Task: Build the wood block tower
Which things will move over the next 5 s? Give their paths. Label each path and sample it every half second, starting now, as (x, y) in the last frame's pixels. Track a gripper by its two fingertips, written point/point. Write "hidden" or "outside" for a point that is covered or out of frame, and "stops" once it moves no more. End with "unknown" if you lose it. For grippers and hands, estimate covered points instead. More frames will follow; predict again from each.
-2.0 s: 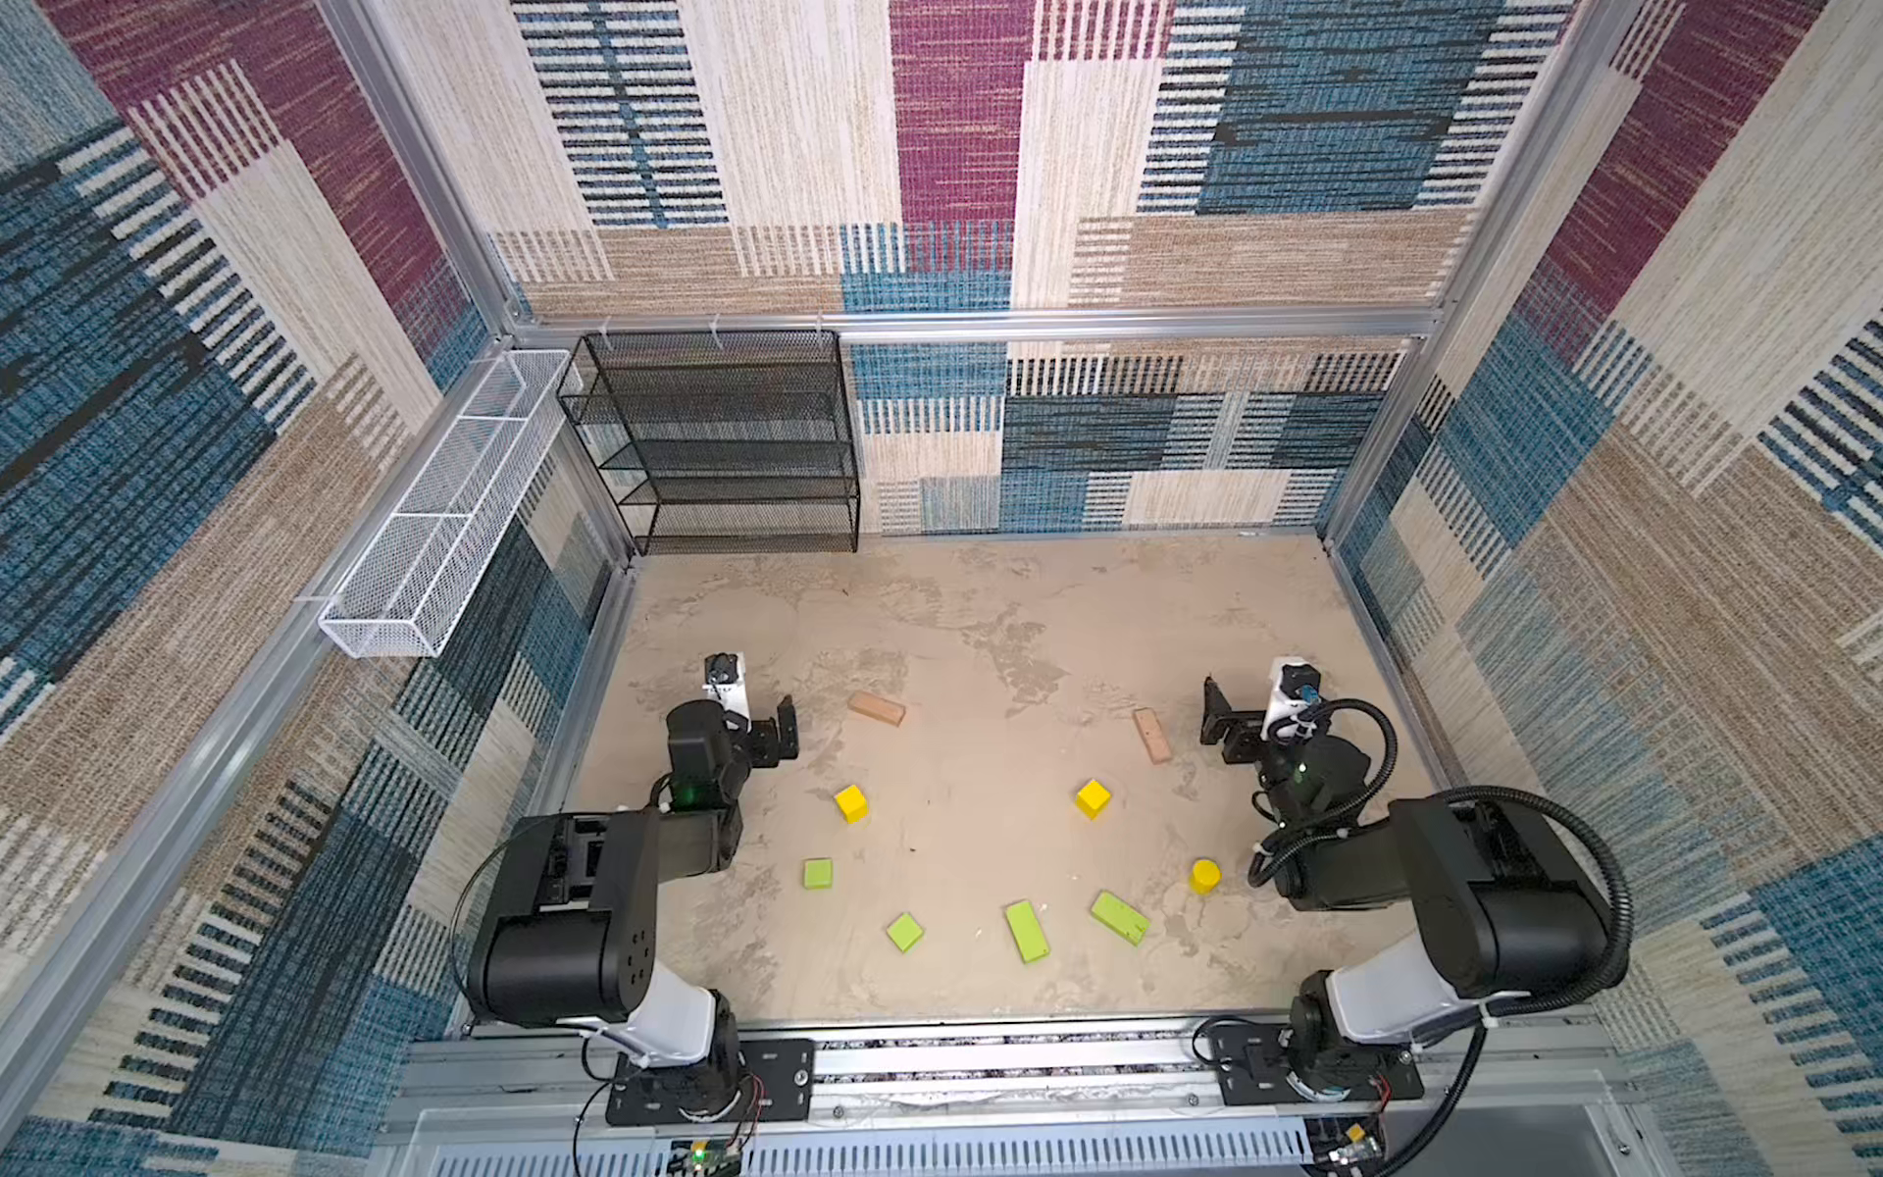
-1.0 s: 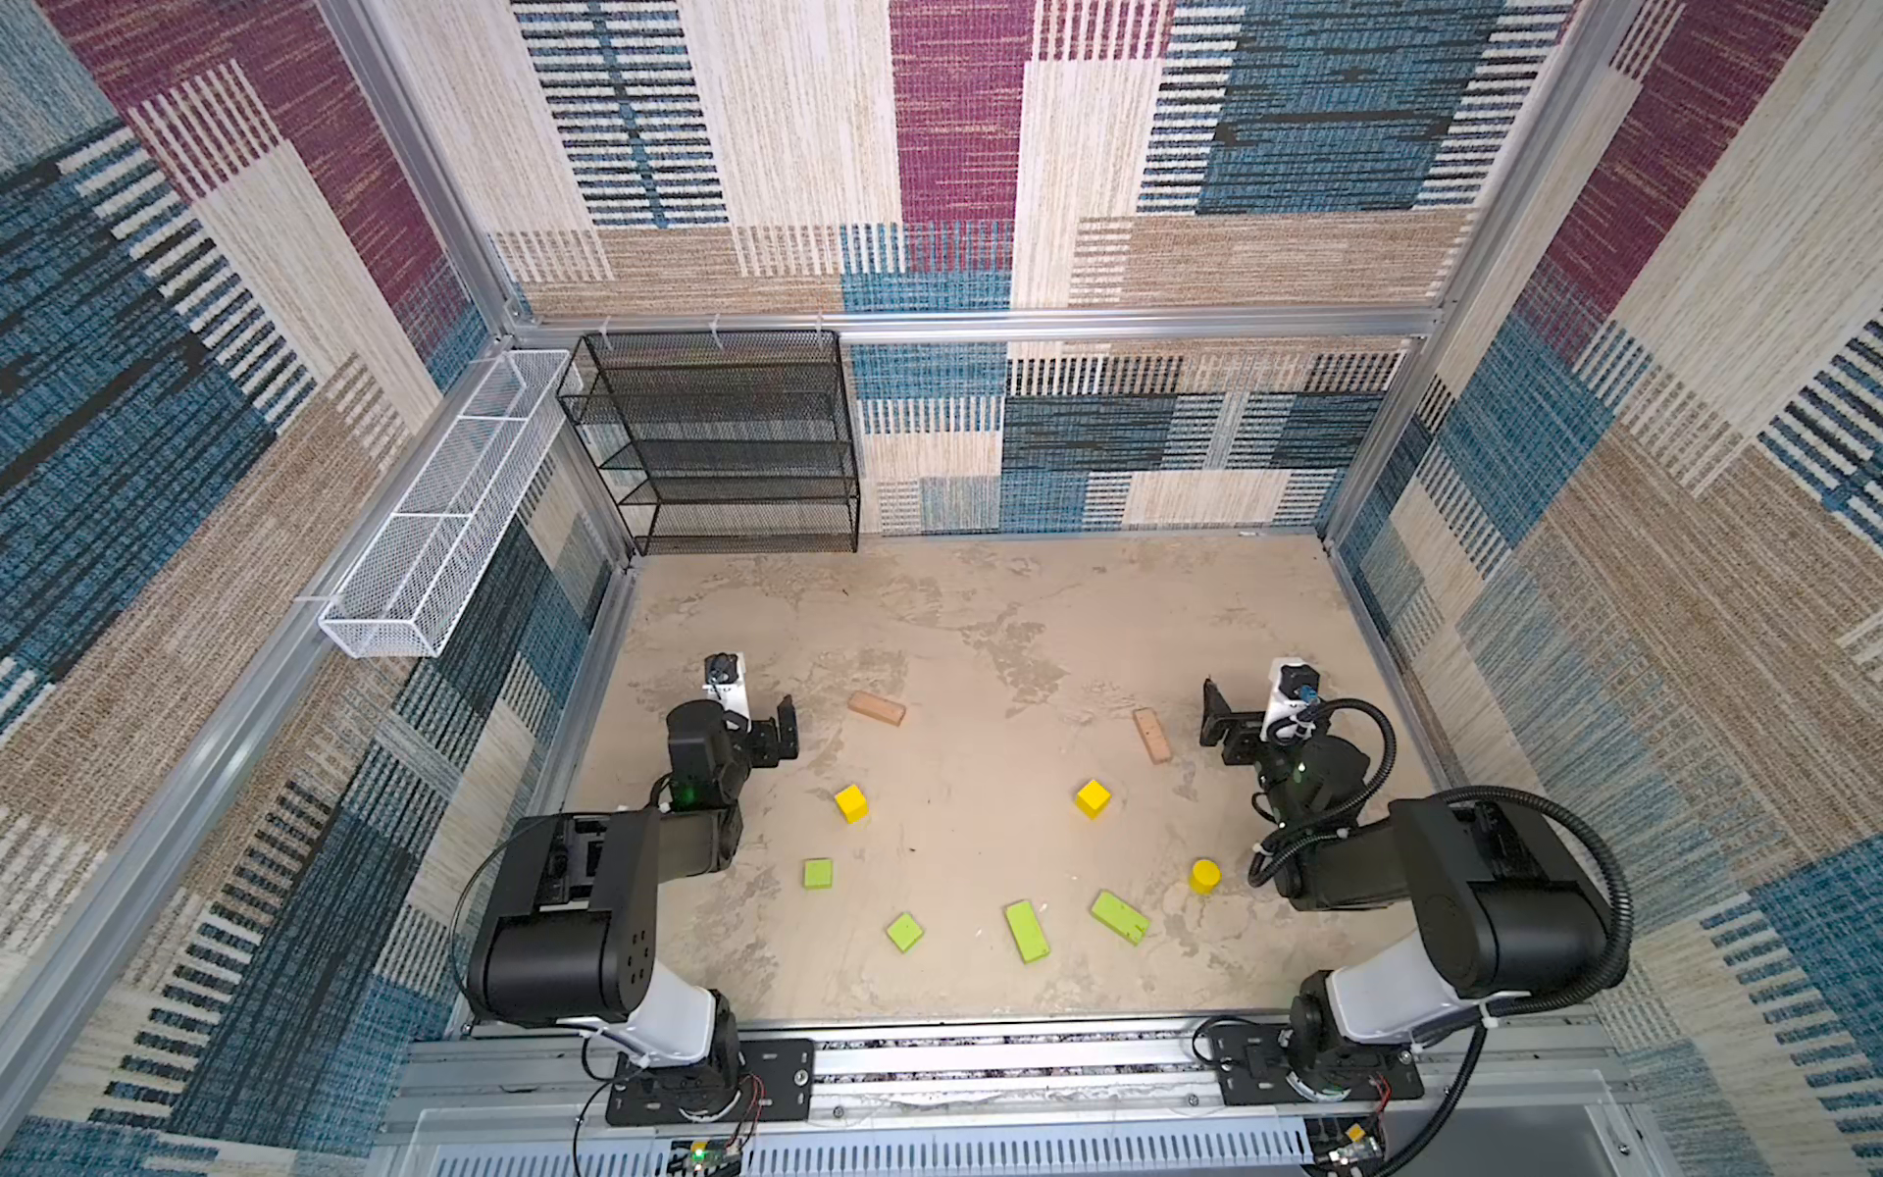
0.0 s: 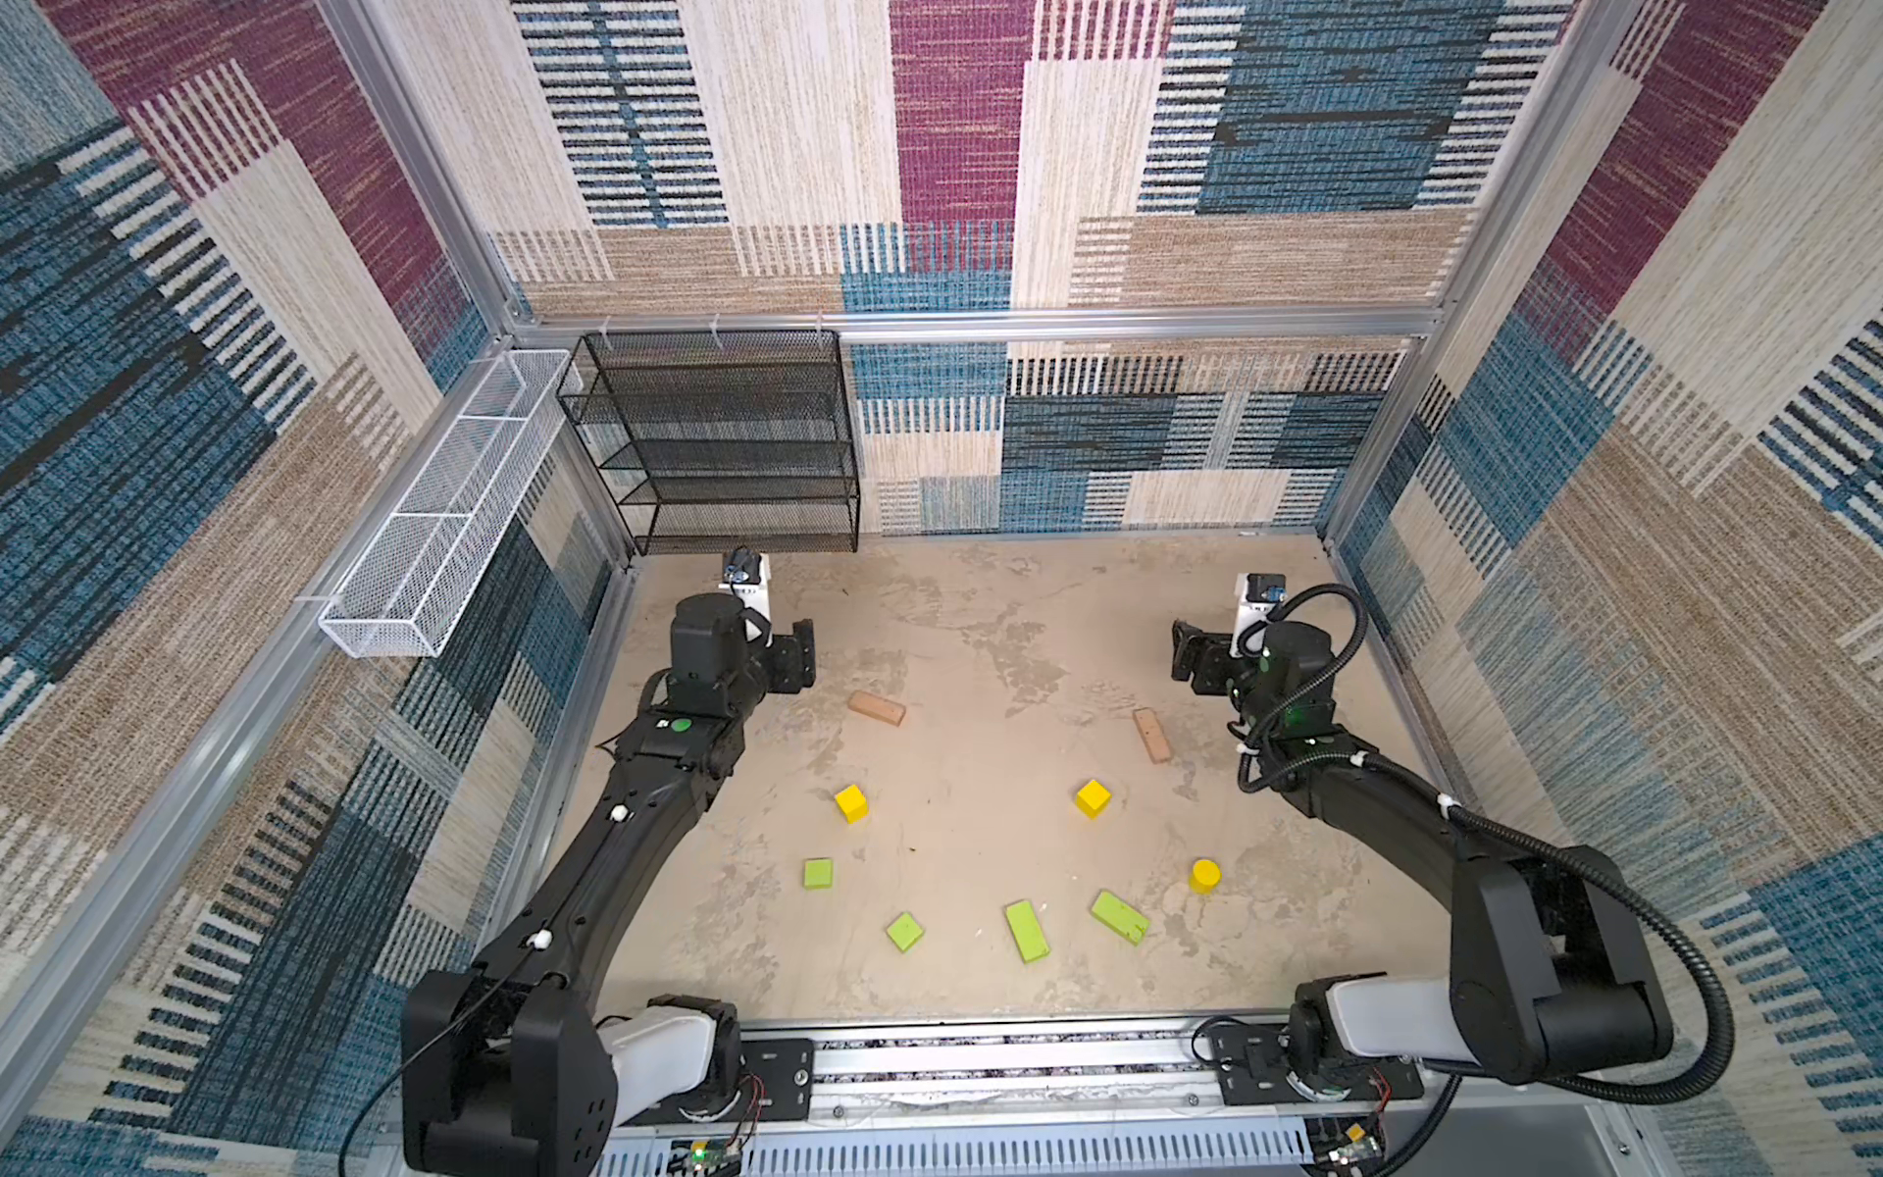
tan wooden block: (1150, 736) (1150, 736) (1150, 736) hidden hidden (1115, 750) hidden hidden hidden hidden hidden
robot's left gripper: (751, 624)/(812, 627) (827, 671)/(882, 672) (823, 690)/(877, 688) (830, 691)/(879, 688) (830, 692)/(878, 689) (831, 693)/(879, 690) (826, 696)/(876, 693) (822, 699)/(872, 696) stops
robot's right gripper: (1178, 625)/(1242, 629) (1131, 671)/(1194, 681) (1122, 705)/(1184, 718) (1112, 718)/(1159, 728) (1044, 709)/(1086, 715) (1077, 700)/(1137, 711) (1083, 736)/(1151, 752) (1077, 737)/(1143, 751) (1079, 739)/(1130, 748) (1039, 712)/(1090, 718) (1001, 682)/(1050, 684)

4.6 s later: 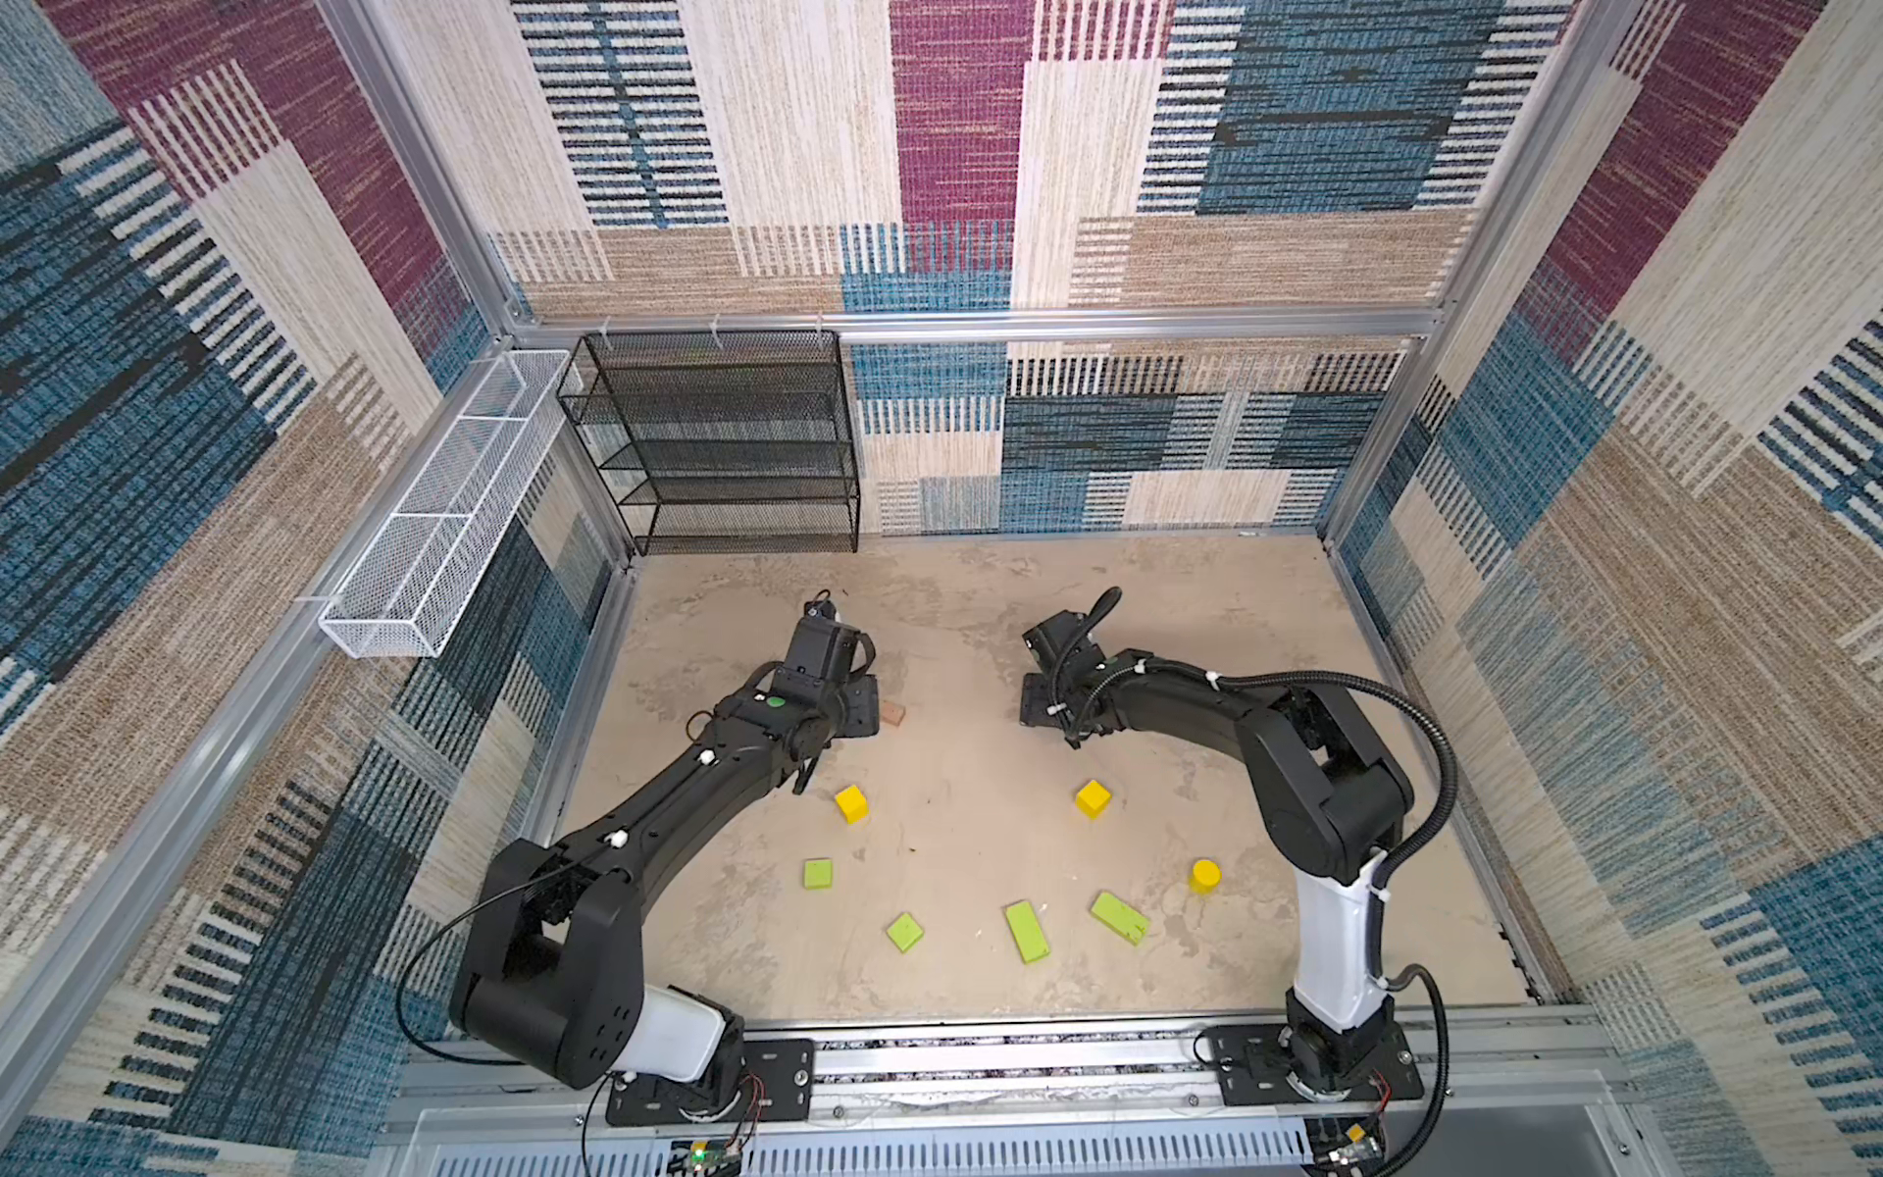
robot's right gripper: (1030, 703)/(1080, 708) (997, 679)/(1046, 680) (993, 671)/(1042, 673) (985, 670)/(1044, 673) (990, 673)/(1040, 674) (980, 680)/(1033, 680) (976, 683)/(1031, 683) (979, 684)/(1029, 682) (973, 686)/(1032, 682) (970, 687)/(1035, 682) (970, 666)/(1037, 663)

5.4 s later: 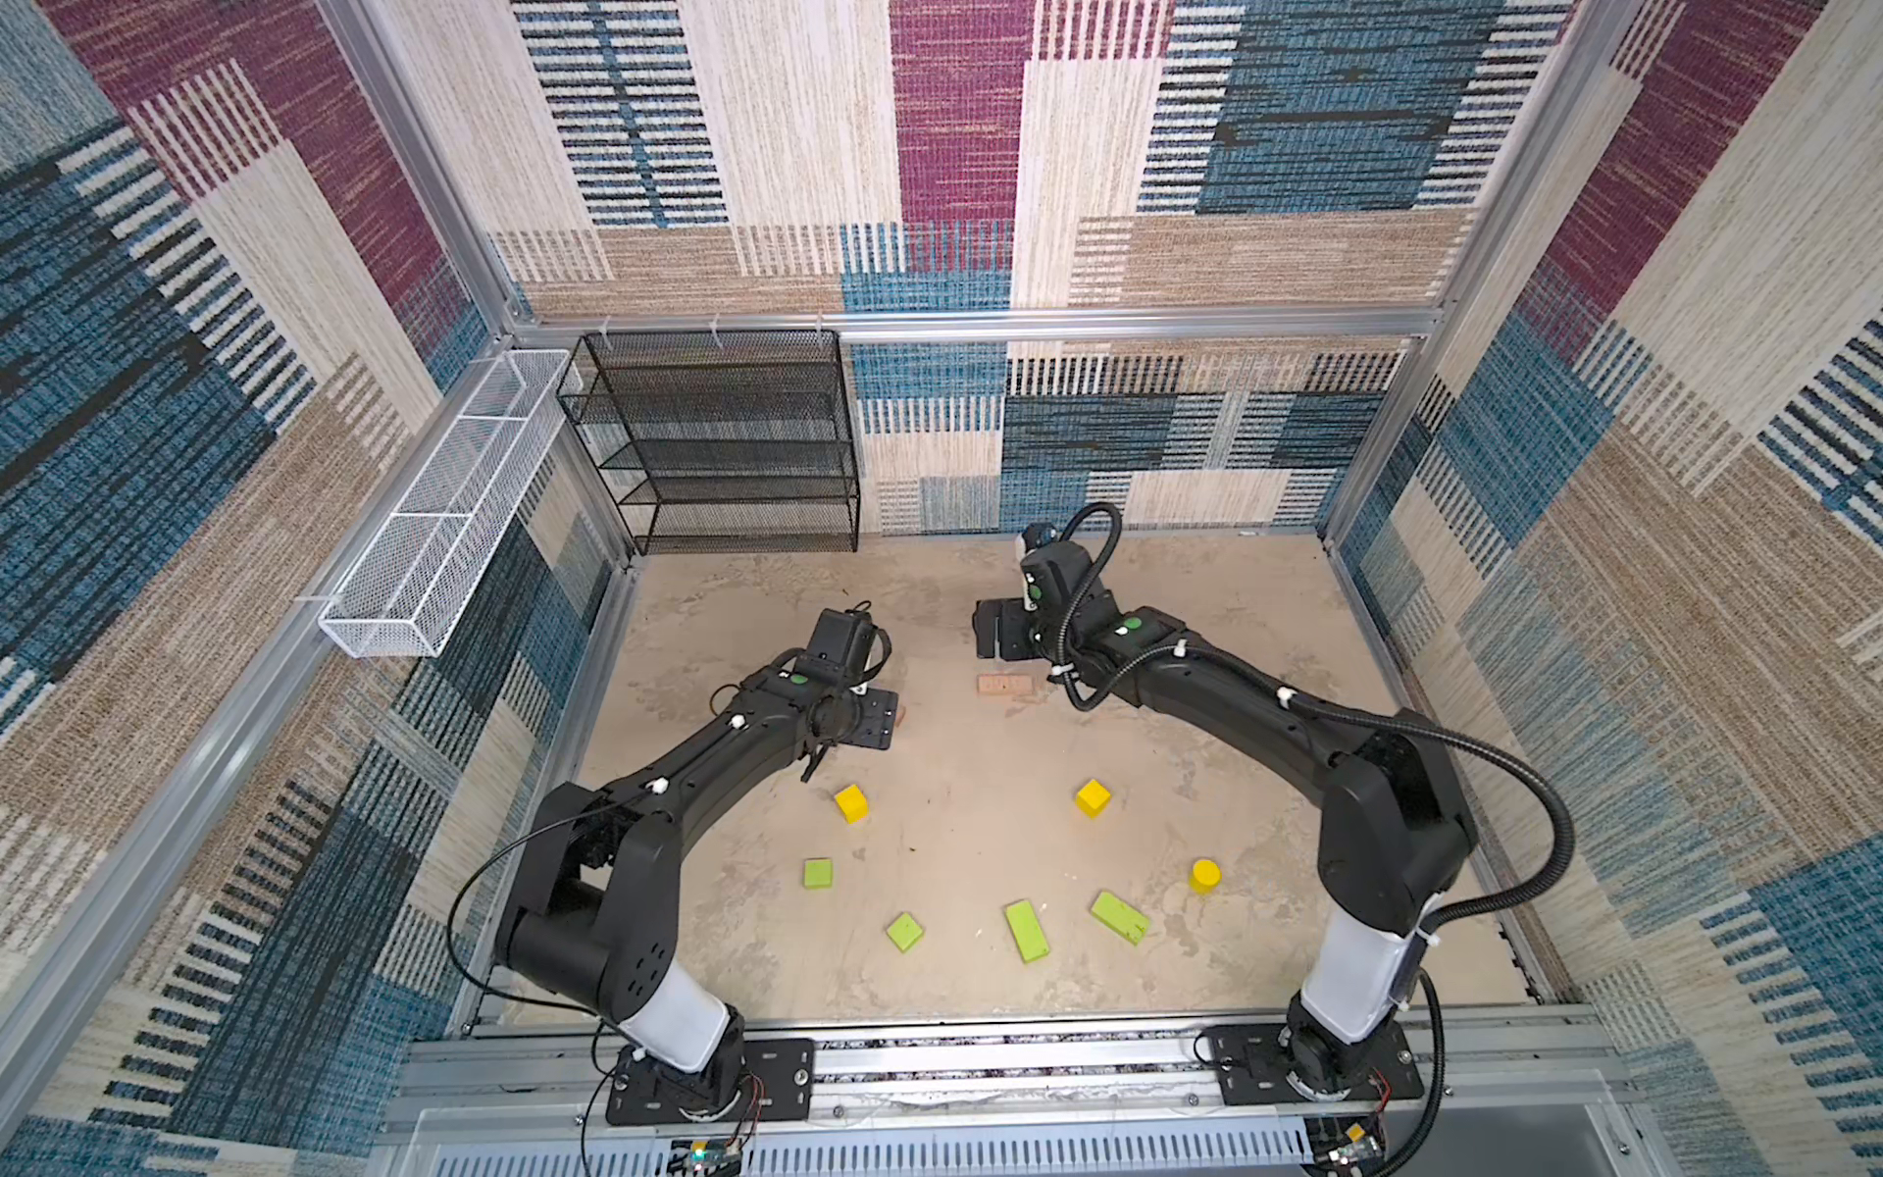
robot's left gripper: (832, 711)/(886, 721) (856, 699)/(915, 721) (850, 696)/(909, 724) (846, 701)/(904, 723) (856, 708)/(901, 721) (887, 740)/(939, 748) (955, 736)/(1010, 740) (974, 731)/(1027, 729) (982, 716)/(1034, 715) stops
robot's right gripper: (977, 615)/(1046, 611) (1015, 552)/(1077, 550) (1045, 563)/(1104, 562) (1054, 559)/(1114, 560) (1060, 558)/(1120, 562) (1069, 563)/(1132, 570) (1117, 579)/(1177, 593) (1145, 584)/(1202, 604) stops

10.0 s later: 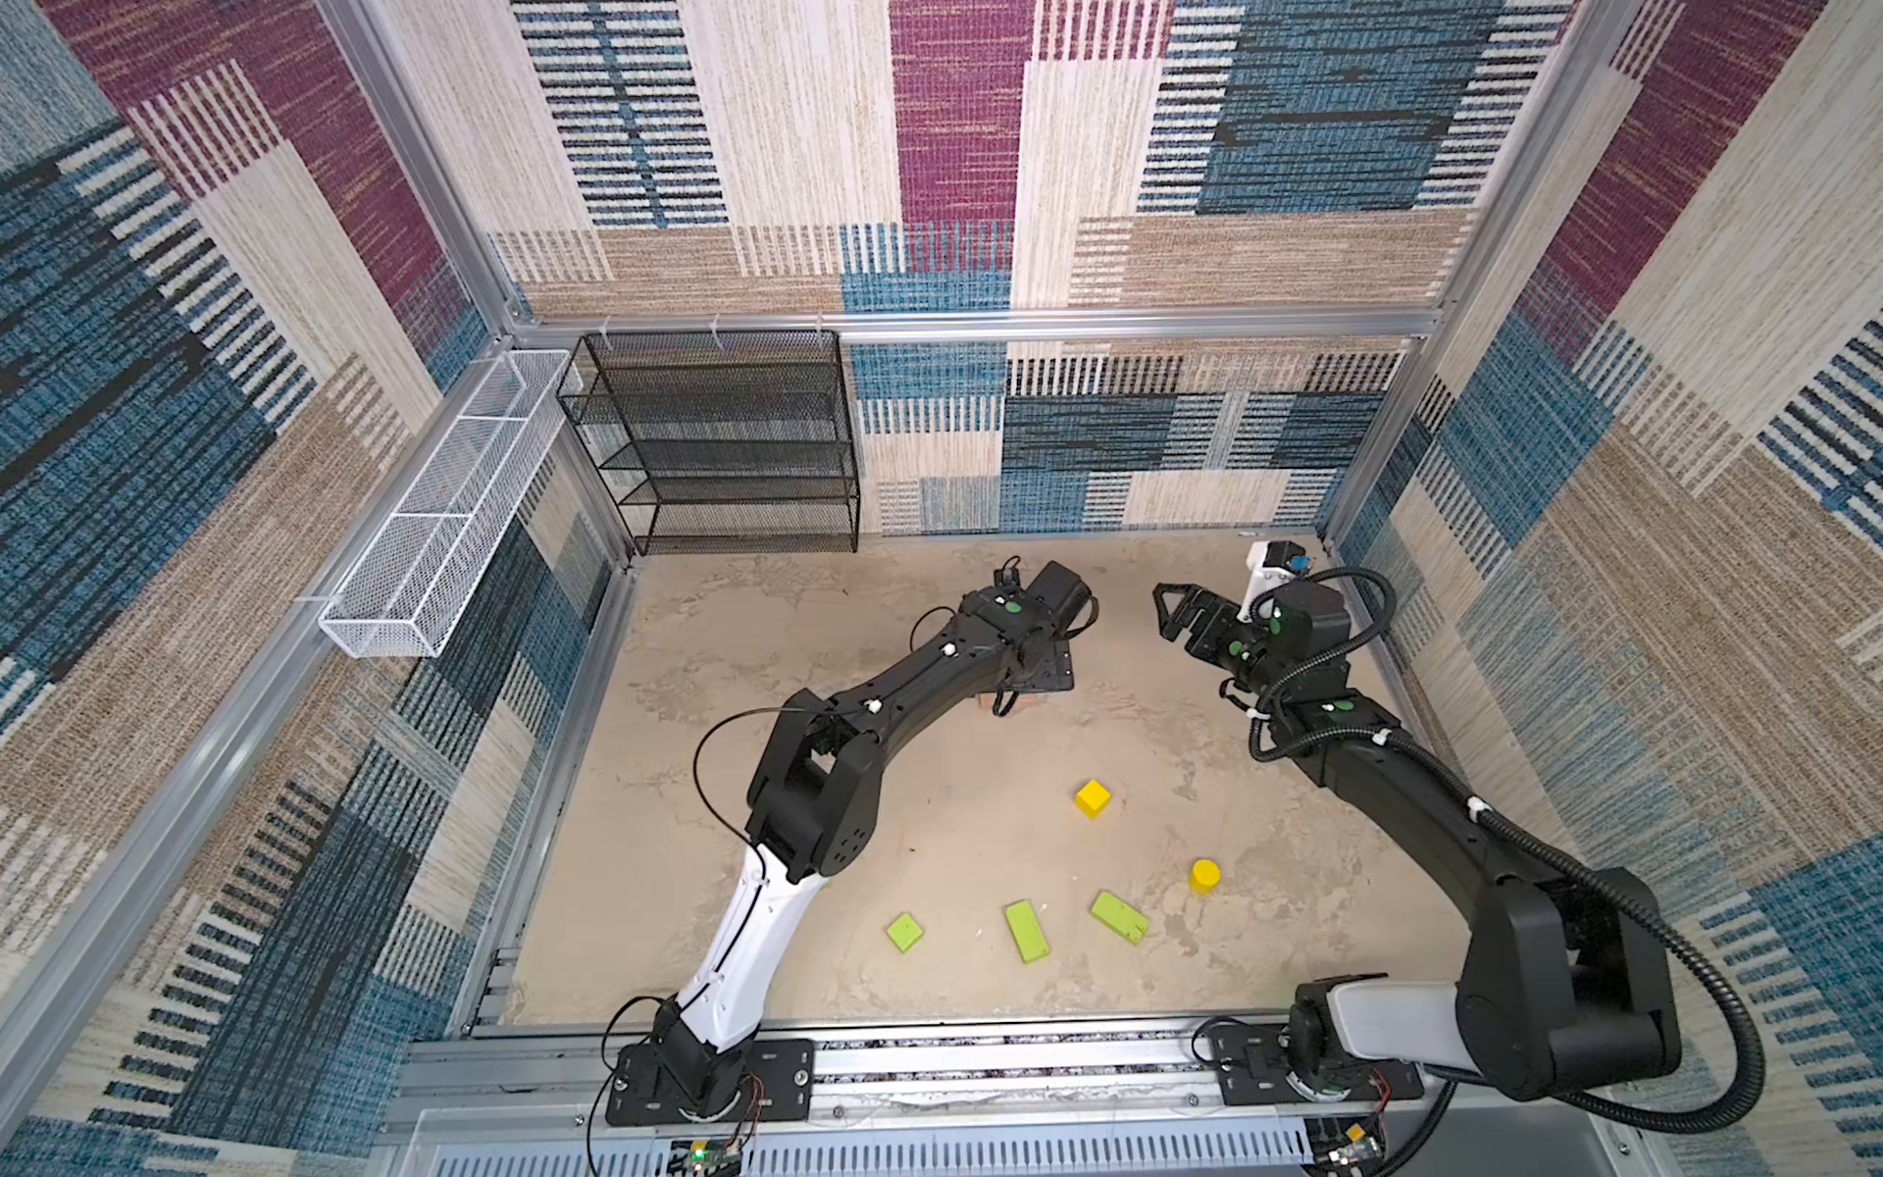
robot's left gripper: (978, 676)/(1048, 671) (945, 633)/(1022, 635) (890, 660)/(968, 661) (885, 660)/(961, 659) (893, 668)/(965, 662) (893, 669)/(963, 660) (870, 674)/(940, 665) (831, 758)/(902, 748) (822, 799)/(887, 782) (829, 809)/(882, 786) (833, 810)/(872, 793)
robot's right gripper: (1158, 589)/(1211, 613) (1153, 594)/(1206, 619) (1144, 598)/(1197, 624) (1119, 594)/(1173, 618) stops

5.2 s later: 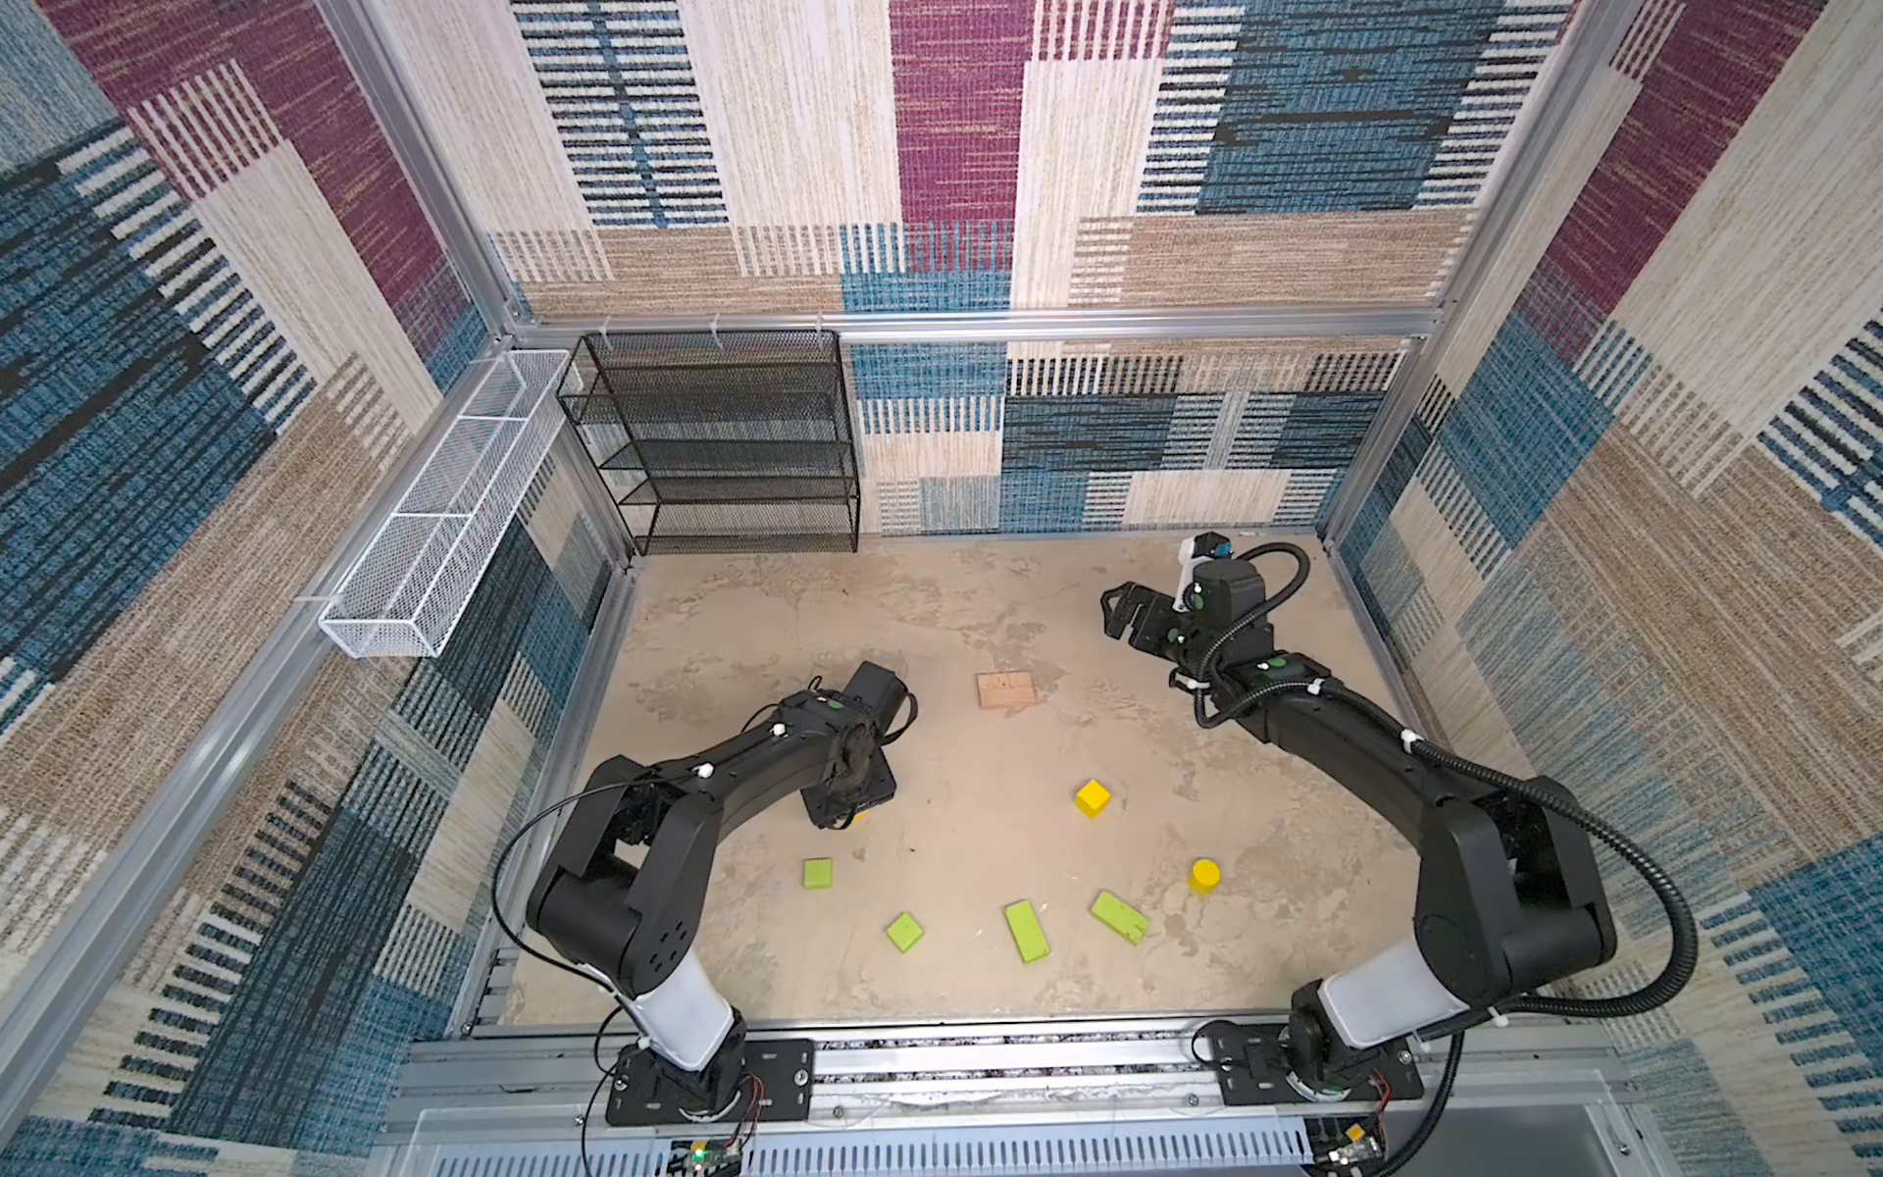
yellow cube: (850, 800) (850, 800) (850, 800) (874, 770) (934, 690) (991, 674) stops
robot's left gripper: (833, 811)/(869, 796) (835, 806)/(865, 793) (839, 806)/(862, 796) (849, 778)/(872, 770) (928, 678)/(952, 676) (985, 664)/(1008, 664) (987, 678)/(1009, 677) stops

